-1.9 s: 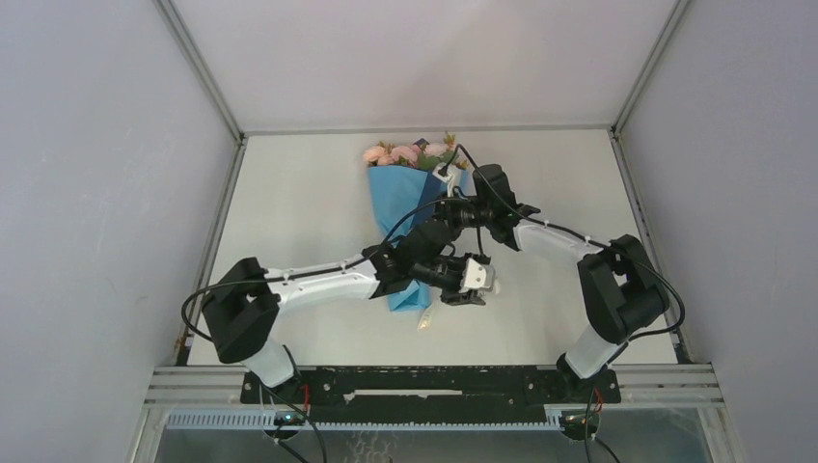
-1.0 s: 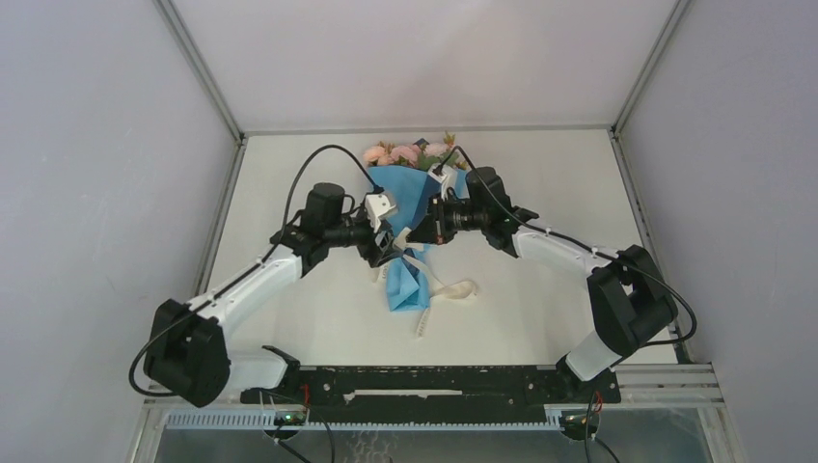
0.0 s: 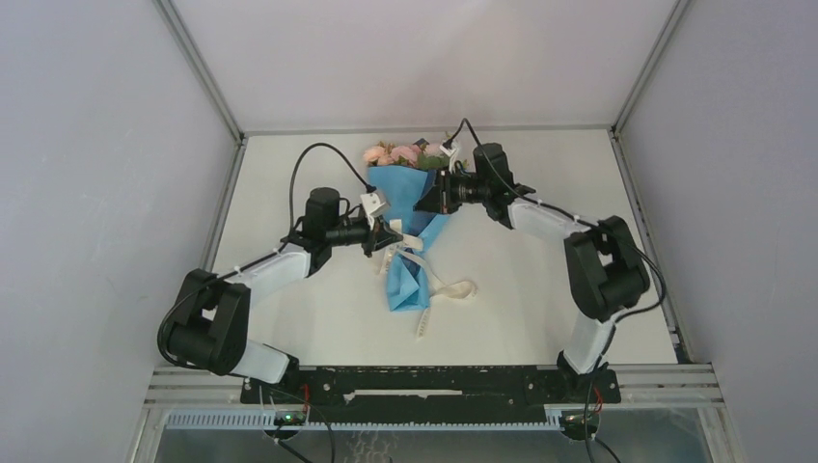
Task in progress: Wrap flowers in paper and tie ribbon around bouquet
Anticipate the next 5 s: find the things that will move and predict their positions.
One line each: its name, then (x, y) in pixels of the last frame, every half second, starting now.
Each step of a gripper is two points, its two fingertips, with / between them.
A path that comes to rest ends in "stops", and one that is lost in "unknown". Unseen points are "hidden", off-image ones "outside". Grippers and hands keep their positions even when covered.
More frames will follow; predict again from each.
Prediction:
cream ribbon: (427, 275) (426, 274) (425, 273) (424, 272) (421, 269) (420, 267) (421, 265) (423, 263) (423, 261) (428, 255) (443, 258)
robot's left gripper: (403, 237)/(403, 237) (403, 234)/(403, 234) (402, 231)/(402, 231) (400, 228)/(400, 228) (399, 227)/(399, 227) (398, 225)/(398, 225) (397, 223)/(397, 223) (396, 221)/(396, 221) (394, 220)/(394, 220) (394, 223)/(394, 223) (409, 239)/(409, 239)
robot's right gripper: (413, 209)/(413, 209) (403, 227)/(403, 227) (400, 245)/(401, 245) (399, 250)/(400, 248) (393, 245)/(398, 241) (390, 242)/(398, 238) (399, 235)/(399, 235) (407, 231)/(407, 231) (413, 230)/(413, 230) (425, 218)/(425, 218) (440, 222)/(440, 222)

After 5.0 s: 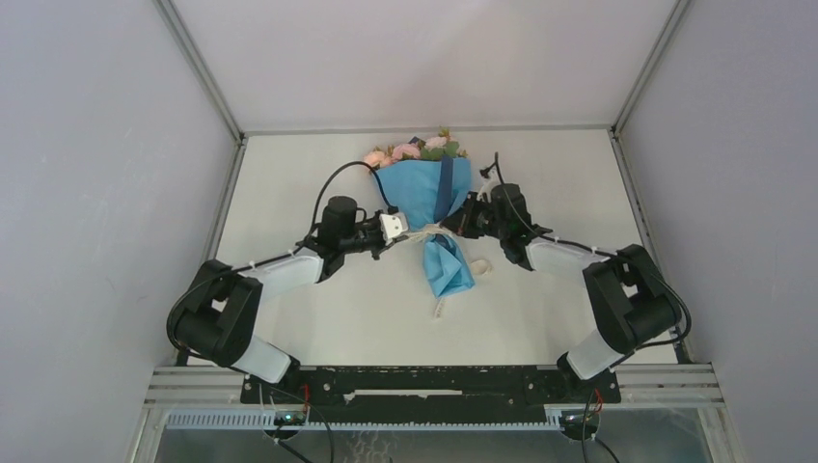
cream ribbon: (445, 258) (449, 261) (444, 259) (448, 267) (450, 273) (451, 275) (452, 275) stops
robot's left gripper: (407, 236)/(407, 236) (409, 244)/(409, 244) (410, 252)/(410, 252) (415, 235)/(415, 255) (396, 258)/(383, 290) (435, 232)/(438, 249) (441, 230)/(443, 240) (445, 239)/(445, 239) (446, 244)/(446, 244) stops
robot's right gripper: (443, 222)/(443, 222) (465, 231)/(465, 231) (439, 219)/(439, 219) (428, 215)/(428, 215) (438, 224)/(438, 224) (441, 226)/(441, 226) (442, 227)/(442, 227) (445, 227)/(445, 227) (452, 227)/(452, 227) (453, 231)/(457, 232) (444, 232)/(452, 231)

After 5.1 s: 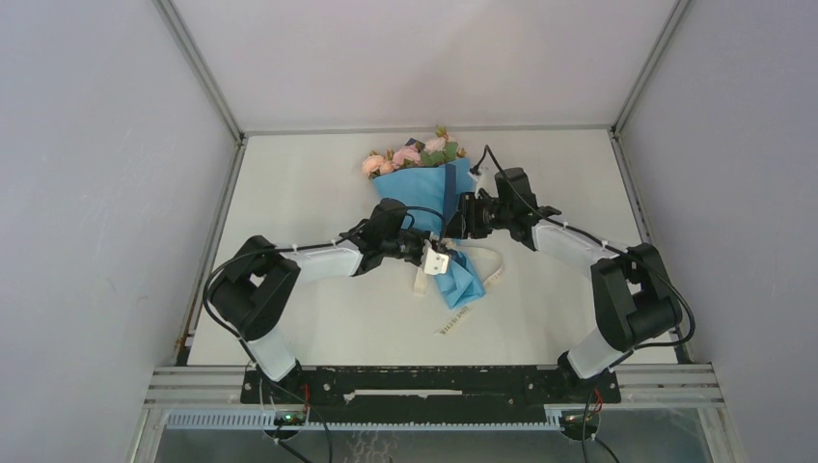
robot's left gripper: (446, 248)/(446, 248) (446, 247)/(445, 248) (412, 239)/(425, 261) (410, 276)/(425, 288) (413, 287)/(413, 287) (403, 265)/(403, 265) (402, 260)/(401, 277) (434, 231)/(436, 244) (447, 245)/(447, 246) stops
robot's right gripper: (442, 233)/(451, 232) (447, 237)/(447, 237) (444, 234)/(444, 234) (441, 235)/(441, 235) (447, 223)/(447, 223) (475, 227)/(475, 227) (446, 234)/(446, 234) (441, 241)/(441, 241) stops

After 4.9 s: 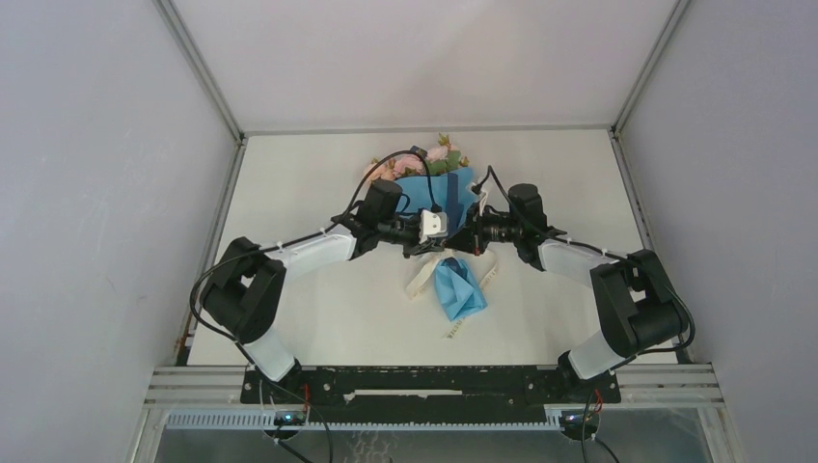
cream ribbon: (452, 276) (454, 276) (453, 276) (455, 274) (456, 274) (456, 274) (458, 274) (461, 276) (461, 276) (459, 272) (470, 270)
robot's left gripper: (443, 244)/(443, 248) (442, 246)/(442, 246) (441, 243)/(441, 243) (440, 233)/(440, 233) (441, 232)/(441, 232) (441, 230)/(441, 230) (421, 250)/(418, 271) (426, 282)/(419, 304) (431, 285)/(431, 285) (404, 266)/(404, 266) (395, 257)/(395, 257)
robot's right gripper: (443, 244)/(443, 244) (443, 245)/(443, 245) (449, 245)/(453, 241) (455, 255)/(458, 253) (448, 246)/(456, 238) (440, 239)/(442, 236) (443, 234)/(443, 234) (442, 235)/(442, 235) (445, 233)/(445, 233) (486, 233)/(486, 233) (509, 246)/(509, 246)

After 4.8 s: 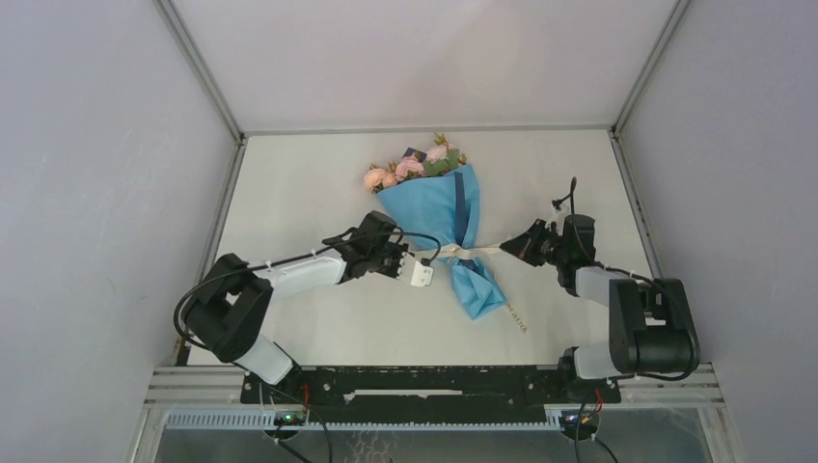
flower bouquet in blue paper: (438, 217) (436, 218) (429, 219) (423, 220) (421, 222) stops
cream ribbon: (470, 270) (469, 270) (462, 270) (451, 271) (445, 274) (442, 275) (442, 276) (442, 276) (435, 276) (419, 272) (417, 271)
robot's left gripper: (396, 255)/(396, 255) (390, 256)/(390, 256) (382, 254)/(382, 254) (370, 252)/(370, 252) (355, 254)/(355, 254) (355, 261)/(355, 261) (358, 261)/(358, 261) (358, 261)/(358, 261) (352, 257)/(348, 289) (307, 226)/(340, 241) (261, 247)/(297, 241)
robot's right gripper: (504, 245)/(504, 245) (513, 249)/(513, 249) (509, 252)/(509, 252) (498, 256)/(498, 256) (481, 269)/(481, 269) (483, 271)/(483, 271) (488, 268)/(488, 268) (488, 269)/(488, 269) (491, 252)/(512, 263) (539, 225)/(568, 235) (549, 235)/(580, 246)

